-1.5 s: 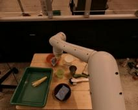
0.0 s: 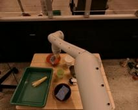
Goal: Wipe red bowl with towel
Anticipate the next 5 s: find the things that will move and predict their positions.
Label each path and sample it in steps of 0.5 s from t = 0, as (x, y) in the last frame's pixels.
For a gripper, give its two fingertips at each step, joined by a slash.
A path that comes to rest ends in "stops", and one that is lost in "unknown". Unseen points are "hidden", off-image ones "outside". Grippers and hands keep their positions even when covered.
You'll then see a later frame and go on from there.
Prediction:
robot's right gripper: (56, 58)/(56, 58) (56, 59)/(56, 58) (57, 59)/(56, 59) (55, 59)/(55, 58) (55, 59)/(55, 58) (56, 58)/(55, 58) (53, 58)/(52, 57) (53, 59)/(52, 58) (56, 58)/(56, 57) (54, 58)/(54, 57) (52, 59)/(52, 59)

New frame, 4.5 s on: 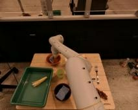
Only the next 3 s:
robot's right gripper: (54, 58)/(54, 57) (52, 59)/(52, 59) (55, 60)/(55, 60) (55, 59)/(55, 59) (52, 60)/(52, 59) (53, 60)/(53, 60) (56, 59)/(55, 59)

